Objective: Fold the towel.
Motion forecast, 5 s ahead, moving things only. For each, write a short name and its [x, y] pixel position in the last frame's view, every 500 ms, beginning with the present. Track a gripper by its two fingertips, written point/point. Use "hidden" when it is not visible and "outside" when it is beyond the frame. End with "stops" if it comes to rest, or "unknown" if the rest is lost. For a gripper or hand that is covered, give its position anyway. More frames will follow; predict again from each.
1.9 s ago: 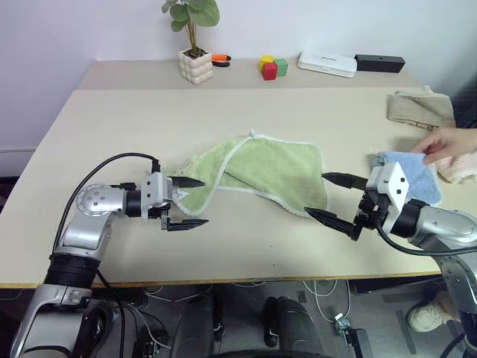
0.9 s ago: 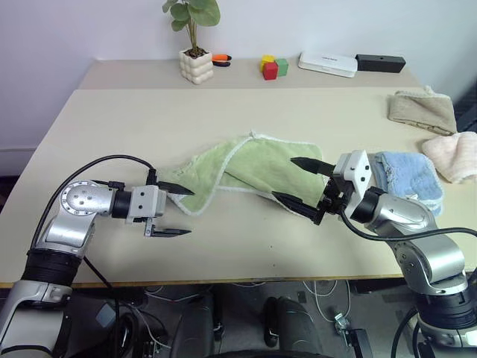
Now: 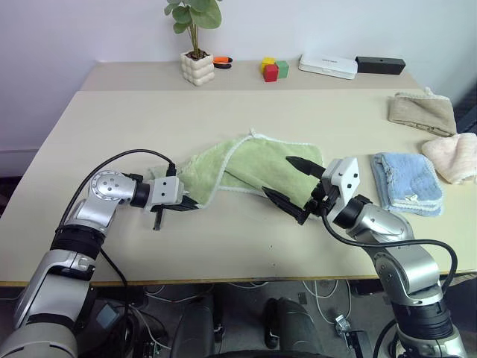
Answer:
green towel: [252, 173] [251, 170] [251, 170] [250, 171] [248, 174] [243, 166] [231, 152] [224, 159] [227, 162] [231, 166] [231, 166]
left gripper: [198, 203]/[199, 208] [189, 169]/[193, 174] [183, 173]/[189, 177] [180, 172]/[186, 176] [162, 160]/[168, 163] [145, 142]/[152, 144] [135, 125]/[142, 128] [130, 138]/[136, 141] [132, 145]/[138, 148] [133, 151]/[139, 155] [135, 153]/[141, 157]
right gripper: [285, 157]/[262, 187] [306, 136]/[309, 145] [300, 136]/[301, 142] [297, 148]/[297, 153] [307, 146]/[308, 150] [310, 136]/[309, 140] [308, 128]/[305, 133] [309, 142]/[305, 148] [309, 146]/[300, 162] [310, 149]/[295, 176] [308, 165]/[301, 178]

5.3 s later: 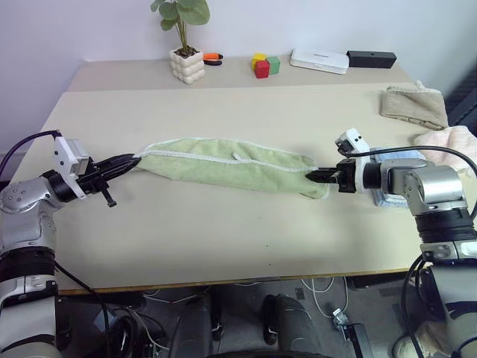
green towel: [231, 166] [232, 172] [232, 189] [229, 182] [225, 169] [228, 169] [230, 171] [232, 168] [232, 170] stops
left gripper: [136, 154]/[142, 158] [133, 173]/[139, 177] [129, 212]/[133, 216] [128, 196]/[132, 200] [128, 173]/[131, 177] [128, 173]/[131, 178] [122, 155]/[127, 159] [120, 144]/[129, 148] [119, 141]/[134, 147] [118, 139]/[139, 147] [131, 135]/[141, 140]
right gripper: [308, 173]/[306, 177] [313, 180]/[313, 183] [327, 207]/[332, 213] [322, 194]/[326, 199] [312, 176]/[317, 182] [316, 177]/[320, 182] [322, 163]/[326, 169] [328, 149]/[328, 158] [329, 144]/[324, 160] [330, 138]/[319, 162] [320, 136]/[311, 152]

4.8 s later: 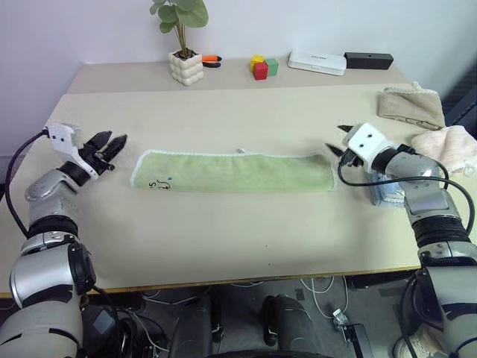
green towel: [232, 172] [232, 172] [233, 172] [233, 173] [233, 173] [233, 173] [234, 172] [239, 170] [224, 169] [218, 170] [217, 171]
left gripper: [112, 131]/[127, 135] [160, 141]/[163, 148] [174, 149]/[173, 160] [172, 144]/[177, 161] [171, 140]/[180, 163] [176, 142]/[186, 170] [175, 142]/[186, 170] [171, 144]/[183, 171] [168, 146]/[181, 173] [160, 152]/[176, 178] [160, 152]/[176, 177]
right gripper: [337, 127]/[325, 144] [295, 150]/[291, 164] [292, 164]/[292, 176] [304, 168]/[307, 184] [315, 172]/[323, 192] [320, 171]/[328, 193] [323, 172]/[325, 177] [332, 163]/[332, 169] [263, 166]/[261, 170] [232, 177]/[230, 181] [230, 177]/[211, 203]

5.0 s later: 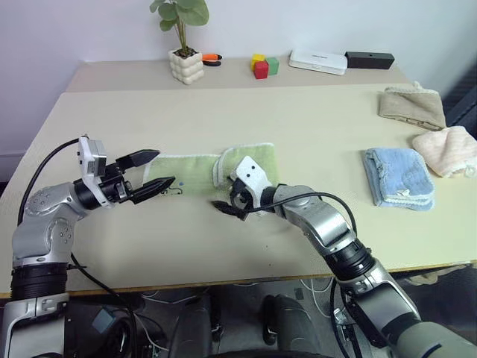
green towel: [217, 171] [217, 172] [211, 173] [212, 173] [215, 173] [219, 172] [223, 170] [241, 167] [260, 166] [263, 166] [264, 166]
left gripper: [160, 152]/[176, 177] [167, 148]/[182, 174] [180, 179]/[192, 195] [173, 190]/[175, 201] [158, 188]/[156, 197] [164, 176]/[162, 183] [170, 165]/[169, 170] [224, 159]/[223, 163] [286, 171]/[287, 175] [288, 181]/[306, 193] [248, 119]/[267, 121]
right gripper: [230, 177]/[211, 203] [250, 132]/[239, 142] [241, 164]/[241, 175] [248, 147]/[236, 167] [253, 141]/[239, 171] [260, 145]/[246, 175] [267, 148]/[253, 179] [306, 151]/[289, 180] [335, 147]/[313, 176] [338, 135]/[314, 164] [326, 105]/[300, 125]

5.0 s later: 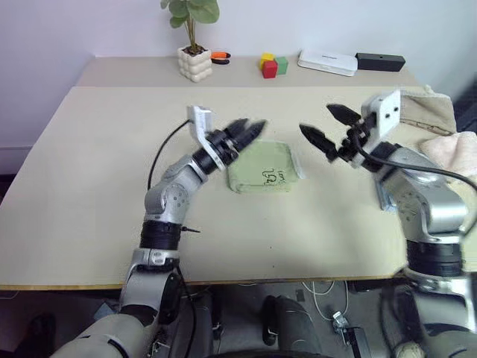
green towel: [264, 166] [262, 167] [259, 168] [258, 169] [259, 169] [261, 168] [271, 167] [234, 146] [147, 137] [101, 157] [107, 159]
left gripper: [248, 119]/[267, 121] [263, 133]/[262, 140] [244, 144]/[242, 151] [221, 141]/[218, 148] [227, 164]/[223, 168] [245, 169]/[240, 174] [257, 174]/[253, 179] [213, 149]/[212, 154] [136, 150]/[141, 156] [109, 172]/[113, 177] [122, 174]/[124, 179]
right gripper: [326, 105]/[300, 125] [276, 137]/[273, 147] [284, 151]/[281, 161] [299, 127]/[283, 138] [292, 126]/[268, 143] [293, 133]/[272, 158] [312, 159]/[298, 190] [319, 169]/[308, 204] [305, 161]/[295, 196] [303, 163]/[294, 198] [306, 166]/[297, 201]

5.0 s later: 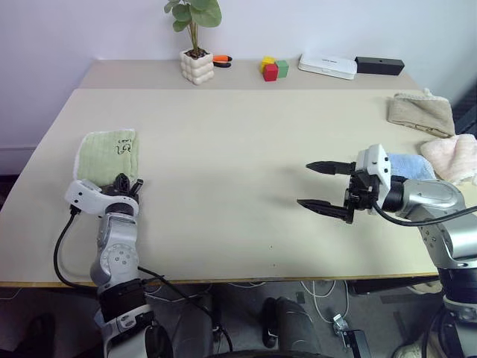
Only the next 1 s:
left gripper: [122, 174]/[124, 179] [131, 177]/[133, 182] [165, 176]/[163, 184]
right gripper: [306, 166]/[297, 201] [303, 160]/[294, 197] [301, 156]/[292, 192]

